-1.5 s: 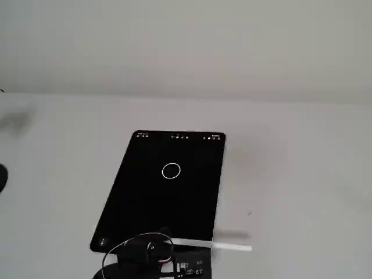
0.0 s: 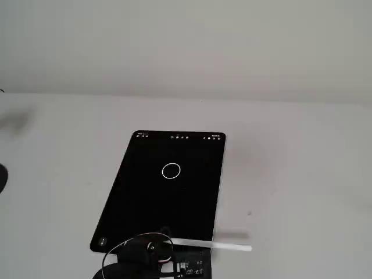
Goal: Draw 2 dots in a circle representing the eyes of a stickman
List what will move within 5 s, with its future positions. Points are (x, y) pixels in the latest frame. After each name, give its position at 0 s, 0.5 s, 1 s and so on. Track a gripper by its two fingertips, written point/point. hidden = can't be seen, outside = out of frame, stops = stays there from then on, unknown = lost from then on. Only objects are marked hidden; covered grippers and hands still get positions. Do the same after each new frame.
white stylus: (196, 243) (196, 243) (196, 243) (192, 236) (170, 199) (149, 163) (156, 145) (162, 134) (166, 135) stops
black robot gripper: (166, 230)/(164, 242) (166, 230)/(164, 242) (166, 230)/(164, 242) (161, 225)/(162, 238) (140, 204)/(147, 214) (133, 180)/(142, 184) (149, 164)/(159, 164) (158, 153)/(167, 153) (161, 154)/(171, 154) stops

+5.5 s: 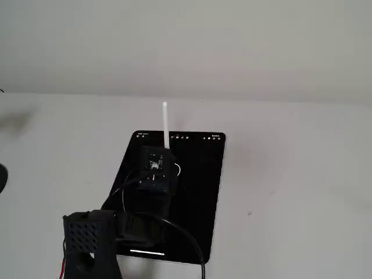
white stylus: (166, 137) (170, 138) (183, 131) (185, 135) (182, 135) (178, 134) (176, 136) (173, 138) (173, 138) (176, 138) (176, 135)
black robot gripper: (163, 155)/(172, 155) (164, 156)/(173, 158) (173, 150)/(182, 153) (175, 153)/(184, 156) (173, 153)/(182, 156) (170, 153)/(179, 155) (169, 154)/(178, 156) (167, 157)/(177, 158) (167, 157)/(177, 158) (169, 156)/(178, 158) (169, 153)/(178, 155)

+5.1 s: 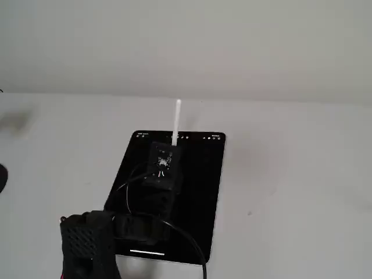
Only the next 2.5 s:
white stylus: (176, 134) (176, 135) (179, 134) (182, 133) (198, 123) (195, 142)
black robot gripper: (169, 153)/(178, 154) (170, 154)/(180, 155) (172, 153)/(181, 155) (173, 152)/(182, 154) (178, 133)/(185, 140) (161, 139)/(165, 150)

